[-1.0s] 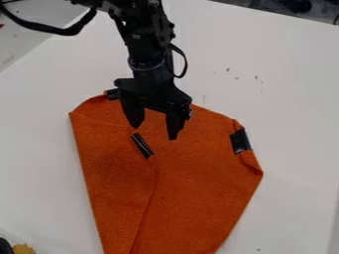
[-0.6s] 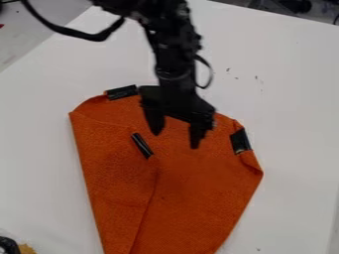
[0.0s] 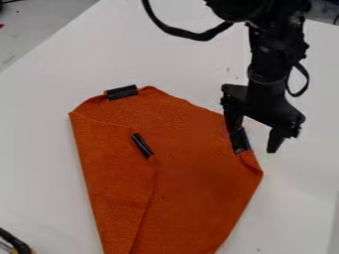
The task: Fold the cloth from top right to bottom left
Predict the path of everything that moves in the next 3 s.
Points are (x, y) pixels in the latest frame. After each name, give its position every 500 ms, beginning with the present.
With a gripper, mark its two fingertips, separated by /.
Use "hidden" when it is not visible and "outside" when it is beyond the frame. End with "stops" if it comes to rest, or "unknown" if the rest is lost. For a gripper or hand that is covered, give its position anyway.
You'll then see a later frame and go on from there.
orange cloth: (160, 171) (161, 171) (162, 171) (165, 169) (165, 170) (150, 174) (142, 178)
black robot gripper: (231, 133)/(271, 153) (228, 134)/(266, 150) (229, 141)/(264, 154) (235, 141)/(250, 145) (234, 127)/(242, 129) (174, 137)/(182, 138) (132, 155)/(140, 155)

